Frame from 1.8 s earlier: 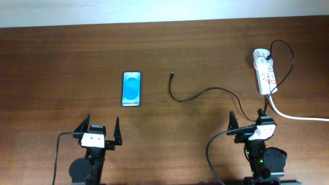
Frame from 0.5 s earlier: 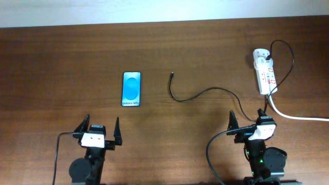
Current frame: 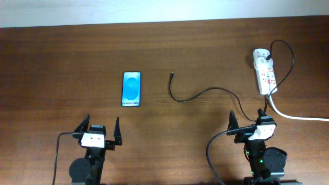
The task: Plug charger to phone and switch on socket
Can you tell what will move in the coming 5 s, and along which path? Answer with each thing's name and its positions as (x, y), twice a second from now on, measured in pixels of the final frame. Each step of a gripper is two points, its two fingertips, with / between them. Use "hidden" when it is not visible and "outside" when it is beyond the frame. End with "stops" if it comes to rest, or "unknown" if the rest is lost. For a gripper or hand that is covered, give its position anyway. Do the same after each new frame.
blue-screen Galaxy smartphone: (131, 89) (131, 89) (131, 89) (131, 89) (131, 89) (131, 89) (131, 86) (130, 83) (130, 79) (132, 71) (134, 85)
robot's left gripper: (89, 116)/(117, 118) (90, 115)/(118, 118) (101, 96)/(128, 105) (109, 84)/(131, 86) (112, 69)/(137, 70) (119, 82)/(142, 84) (121, 88)/(142, 90) (123, 88)/(139, 89) (122, 79)/(139, 80) (113, 66)/(134, 66) (129, 85)/(148, 84)

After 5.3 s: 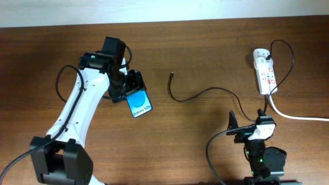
blue-screen Galaxy smartphone: (136, 96) (140, 95) (146, 85) (149, 79) (150, 78) (150, 78) (150, 78) (148, 79) (143, 85) (137, 91) (135, 94)
robot's left gripper: (127, 98)/(144, 89) (133, 100)/(147, 86) (143, 96)/(148, 77) (149, 89)/(150, 68) (149, 89)/(150, 68) (149, 89)/(150, 68) (149, 89)/(150, 68) (149, 89)/(150, 68) (147, 92)/(149, 71) (129, 103)/(136, 86) (129, 103)/(137, 86)
robot's right gripper: (232, 111)/(258, 110) (232, 111)/(258, 110) (232, 111)/(258, 110) (232, 111)/(258, 110) (232, 111)/(258, 110) (232, 111)/(258, 110) (232, 111)/(258, 110) (232, 111)/(258, 110) (232, 111)/(258, 110) (222, 115)/(246, 109) (204, 97)/(220, 85)

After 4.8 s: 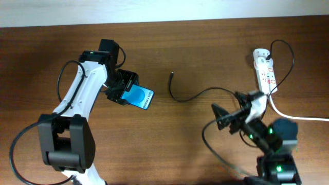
blue-screen Galaxy smartphone: (133, 95) (137, 93) (142, 92) (153, 96) (153, 96) (155, 97) (157, 97) (158, 97) (174, 92) (197, 76) (204, 72)
robot's left gripper: (129, 103)/(137, 86) (130, 101)/(138, 84) (137, 100)/(145, 83) (150, 104)/(158, 87) (150, 104)/(158, 87) (153, 105)/(162, 88) (154, 105)/(162, 88) (156, 102)/(162, 90) (158, 96)/(170, 78) (177, 73)/(190, 63) (173, 64)/(179, 58)
robot's right gripper: (214, 104)/(235, 93) (197, 90)/(207, 86) (174, 92)/(183, 96) (164, 96)/(173, 98) (161, 97)/(170, 99) (162, 97)/(170, 98) (164, 97)/(168, 98) (166, 98)/(167, 98) (178, 92)/(178, 92) (209, 76)/(209, 76) (216, 78)/(216, 78)

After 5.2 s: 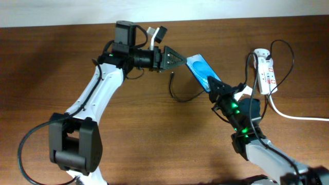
blue-screen Galaxy smartphone: (205, 74) (199, 64) (194, 62) (194, 59) (192, 57) (184, 54) (176, 51) (144, 49) (133, 48) (113, 46) (104, 45)
robot's left gripper: (179, 63)/(185, 60) (178, 59)/(187, 51) (187, 59)/(193, 52) (191, 54)/(193, 51) (191, 52)/(193, 50) (191, 50)/(191, 50) (174, 45)/(174, 45) (140, 42)/(140, 42) (131, 42)/(131, 42) (126, 42)/(126, 41) (103, 40)/(103, 40)
robot's right gripper: (210, 78)/(210, 78) (202, 67)/(202, 68) (198, 68)/(198, 68) (199, 64)/(199, 64) (197, 64)/(197, 64) (196, 64)/(195, 66) (189, 67)/(186, 77) (178, 90)/(183, 94) (184, 73)/(193, 74) (171, 73)/(177, 75) (168, 77)/(174, 78)

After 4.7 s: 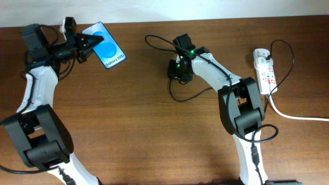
blue-screen Galaxy smartphone: (104, 45) (104, 45) (104, 45) (110, 47) (129, 51) (148, 56) (164, 59) (168, 61) (171, 62) stops
black charger cable: (240, 87) (240, 88) (239, 88) (237, 87) (238, 90) (239, 93) stops
robot's left gripper: (105, 40)/(105, 40) (103, 40)/(103, 40) (103, 40)/(103, 40) (110, 41)/(109, 41) (130, 43)/(130, 43) (151, 48)/(151, 48) (165, 53)/(165, 53) (172, 57)/(172, 56) stops
robot's right gripper: (169, 75)/(175, 77) (170, 76)/(173, 77) (164, 80)/(164, 80) (160, 74)/(160, 74) (186, 82)/(186, 82) (189, 106)/(189, 106) (174, 102)/(174, 102) (175, 98)/(175, 98) (174, 98)/(174, 98) (172, 102)/(172, 102) (175, 97)/(175, 97)

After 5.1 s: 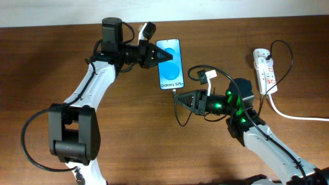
blue-screen Galaxy smartphone: (170, 64) (172, 64) (174, 64) (174, 64) (175, 64) (175, 64) (176, 63) (176, 63) (171, 63) (164, 77) (154, 78)
black charger cable: (240, 93) (240, 93) (240, 93) (240, 93) (241, 92) (241, 92) (241, 92) (241, 92) (239, 92) (237, 95) (231, 95)
robot's left gripper: (172, 57)/(172, 57) (175, 58)/(175, 58) (176, 58)/(176, 58) (176, 58)/(176, 58) (177, 58)/(177, 57) (178, 58)/(178, 58) (179, 57)/(179, 57) (179, 57)/(179, 57) (174, 57)/(174, 57) (166, 74)/(166, 74) (156, 69)/(156, 69)
robot's right gripper: (175, 97)/(175, 97) (175, 97)/(175, 97) (177, 97)/(177, 97) (178, 96)/(178, 96) (179, 96)/(179, 96) (180, 95)/(180, 95) (181, 94)/(181, 94) (181, 94)/(182, 94) (184, 90)/(186, 89) (183, 91)/(191, 91) (185, 90)/(194, 91)

